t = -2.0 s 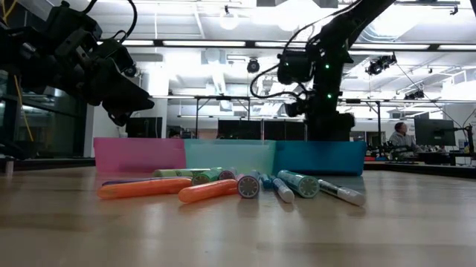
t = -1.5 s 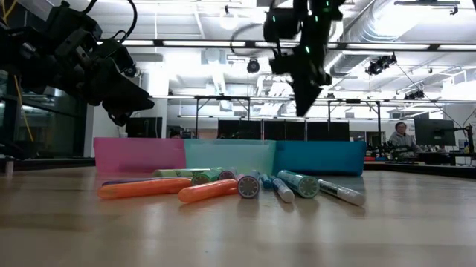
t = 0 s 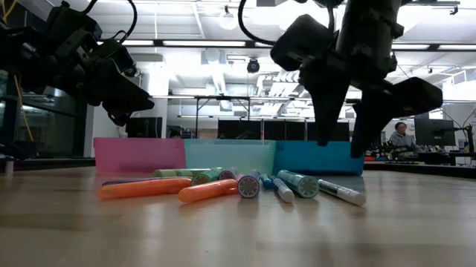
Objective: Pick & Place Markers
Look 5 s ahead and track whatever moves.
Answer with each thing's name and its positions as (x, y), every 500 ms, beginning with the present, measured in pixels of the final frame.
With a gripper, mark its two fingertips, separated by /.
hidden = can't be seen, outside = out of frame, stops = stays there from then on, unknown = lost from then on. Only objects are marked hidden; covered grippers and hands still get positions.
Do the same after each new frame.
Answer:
black and white marker: (336, 191) (336, 191) (333, 191) (335, 191) (337, 191) (346, 191) (355, 191) (365, 190) (368, 190) (358, 153) (346, 107)
robot's right gripper: (322, 141)/(351, 153) (324, 129)/(352, 133) (319, 144)/(345, 147) (314, 169)/(341, 172) (332, 205)/(360, 205) (347, 207)/(374, 205) (354, 208)/(374, 206) (371, 211)/(375, 211) (368, 211)/(372, 210) (370, 168)/(373, 168) (347, 99)/(349, 99)

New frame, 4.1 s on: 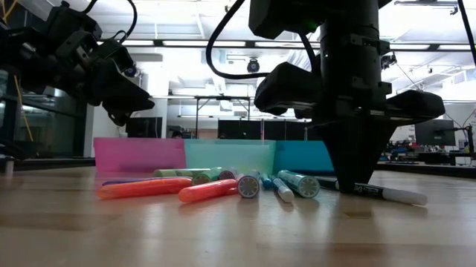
black and white marker: (368, 190) (356, 144) (343, 98) (328, 100) (312, 115) (305, 131) hidden hidden hidden hidden hidden
robot's right gripper: (367, 211)/(371, 211) (361, 149)/(363, 150) (341, 93)/(343, 94) (319, 99)/(319, 99) (304, 106)/(304, 106) (303, 140)/(302, 140) (304, 156)/(304, 156) (301, 159)/(301, 159) (307, 159)/(305, 160) (305, 146)/(307, 147) (294, 118)/(302, 126)

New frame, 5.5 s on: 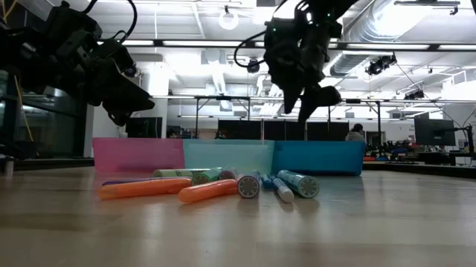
teal marker: (299, 183) (299, 183) (299, 183) (299, 183) (301, 183) (309, 184) (349, 182) (353, 182) (351, 182) (348, 169) (331, 125)
robot's left gripper: (155, 102)/(151, 94) (155, 102)/(151, 94) (155, 102)/(150, 94) (155, 101)/(151, 93) (155, 101)/(151, 93) (155, 101)/(151, 93) (155, 101)/(151, 93) (155, 101)/(151, 93) (156, 102)/(153, 94) (157, 103)/(153, 95) (159, 94)/(157, 84)
robot's right gripper: (286, 111)/(297, 121) (297, 114)/(322, 121) (297, 132)/(331, 139) (281, 137)/(322, 149) (282, 152)/(325, 163) (307, 187)/(351, 190) (341, 193)/(370, 187) (337, 191)/(358, 186) (344, 189)/(352, 187) (353, 187)/(357, 185) (325, 127)/(330, 127)

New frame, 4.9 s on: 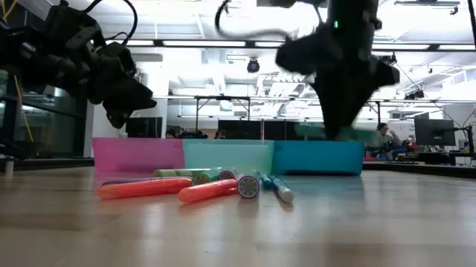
teal marker: (338, 133) (286, 67) (257, 16) hidden hidden hidden hidden (228, 65) (182, 107) (158, 134) hidden
robot's left gripper: (157, 100)/(154, 91) (197, 38)/(194, 27) (251, 26)/(252, 16) (272, 20)/(274, 10) (277, 19)/(280, 9) (278, 17)/(279, 11) (274, 33)/(276, 28) (230, 91)/(233, 89) (168, 124)/(170, 125) (139, 145)/(137, 146) (137, 150)/(133, 152)
robot's right gripper: (332, 137)/(337, 137) (282, 71)/(285, 73) (255, 18)/(256, 21) (260, 1)/(261, 5) outside outside outside/(271, 4) (306, 12)/(311, 23) (316, 25)/(322, 34) stops

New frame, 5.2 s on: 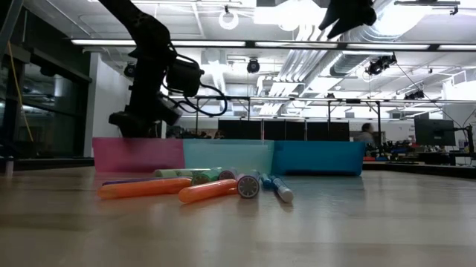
robot's left gripper: (140, 146)/(133, 151) (139, 140)/(136, 144) (171, 114)/(172, 114) (178, 99)/(184, 95) (186, 110)/(198, 106) (182, 141)/(196, 136) (181, 153)/(195, 150) (175, 159)/(189, 157) (174, 161)/(187, 159) (175, 162)/(188, 160) (163, 196)/(175, 197)
robot's right gripper: (319, 30)/(327, 38) (320, 30)/(327, 39) (327, 36)/(334, 44) (329, 36)/(335, 44) (336, 38)/(341, 48) (347, 45)/(351, 53) stops

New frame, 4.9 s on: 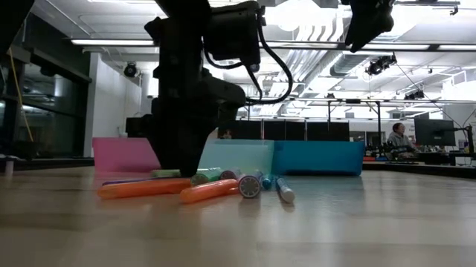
light green marker: (183, 174) (178, 174) (177, 174) (182, 154) (189, 130) (190, 111) (175, 116) hidden hidden hidden hidden
blue and white marker: (285, 190) (286, 190) (300, 190) (303, 191) (303, 191) (307, 191) (315, 191) (309, 191) (309, 191) (315, 191) (317, 191)
robot's left gripper: (166, 194)/(179, 195) (160, 201)/(164, 201) (162, 195)/(165, 196) (170, 161)/(173, 162) (171, 141)/(173, 142) (182, 112)/(184, 112) (154, 130)/(156, 130) (138, 141)/(139, 142) (130, 156)/(130, 157) (134, 160)/(132, 161) (146, 161)/(144, 163)
robot's right gripper: (346, 45)/(351, 53) (346, 46)/(351, 53) (346, 46)/(352, 53) (347, 47)/(352, 53) (347, 47)/(353, 54) (350, 48)/(355, 55) (357, 50)/(362, 54) (370, 40)/(376, 45) (381, 38)/(382, 54) (385, 58)/(385, 76) (382, 58)/(383, 77)

